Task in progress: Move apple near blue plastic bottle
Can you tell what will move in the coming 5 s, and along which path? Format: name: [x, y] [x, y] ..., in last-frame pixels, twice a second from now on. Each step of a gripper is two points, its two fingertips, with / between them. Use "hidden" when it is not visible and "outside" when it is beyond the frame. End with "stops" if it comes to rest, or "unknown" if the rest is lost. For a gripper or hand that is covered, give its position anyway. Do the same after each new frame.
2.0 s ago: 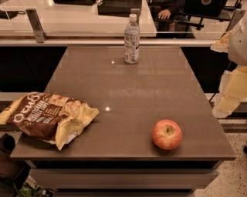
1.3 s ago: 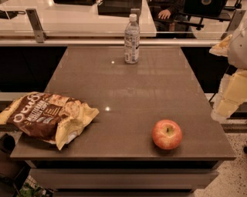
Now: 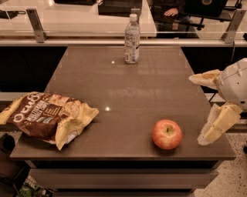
red apple: [167, 135] [167, 135] [167, 135] [167, 135] [167, 135] [167, 135] [165, 133] [164, 132] [164, 132] [166, 129] [176, 112]
robot gripper: [190, 78]/[200, 142] [183, 86]/[196, 149] [174, 94]/[188, 156] [169, 99]/[184, 161] [167, 101]/[181, 164] [160, 107]/[172, 159] [154, 117]/[161, 151] [153, 119]/[160, 150] [152, 120]/[159, 150] [154, 117]/[161, 146] [166, 99]/[169, 126]

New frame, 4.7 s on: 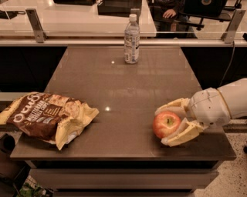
red apple: [167, 125] [181, 105] [187, 85] [187, 66] [185, 60] [174, 51] [165, 46] [160, 45] [159, 50] [157, 57] [156, 63]
robot gripper: [156, 113]/[162, 142] [171, 92]/[173, 119] [179, 74]/[176, 96] [180, 57]/[174, 75] [179, 52]/[172, 68] [169, 44]/[161, 59] [161, 38]/[153, 53] [158, 37]/[148, 51] [157, 43]/[147, 55] [156, 49]/[147, 60] [154, 56]/[146, 66]

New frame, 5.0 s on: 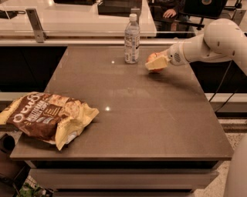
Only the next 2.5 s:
red apple: [156, 63] [154, 63] [152, 63] [150, 63] [151, 64] [152, 66]
robot gripper: [154, 56]/[146, 66] [152, 56]/[144, 66] [150, 56]/[142, 66] [149, 56]/[140, 65] [149, 57]/[138, 68] [151, 57]/[136, 71]

